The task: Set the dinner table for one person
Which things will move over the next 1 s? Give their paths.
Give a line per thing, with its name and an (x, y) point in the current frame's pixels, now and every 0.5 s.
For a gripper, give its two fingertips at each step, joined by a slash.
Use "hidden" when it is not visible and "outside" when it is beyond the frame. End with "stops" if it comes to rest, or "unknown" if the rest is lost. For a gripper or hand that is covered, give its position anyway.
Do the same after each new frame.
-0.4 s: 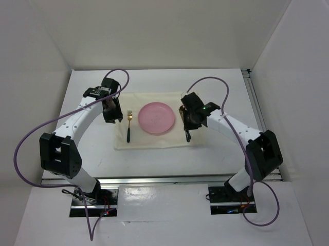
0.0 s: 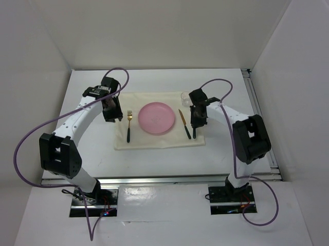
robot's left gripper: (114, 121)/(120, 119) (115, 120)/(121, 119) (110, 109)/(127, 105)
robot's right gripper: (194, 126)/(195, 127) (188, 122)/(202, 123) (212, 100)/(228, 109)

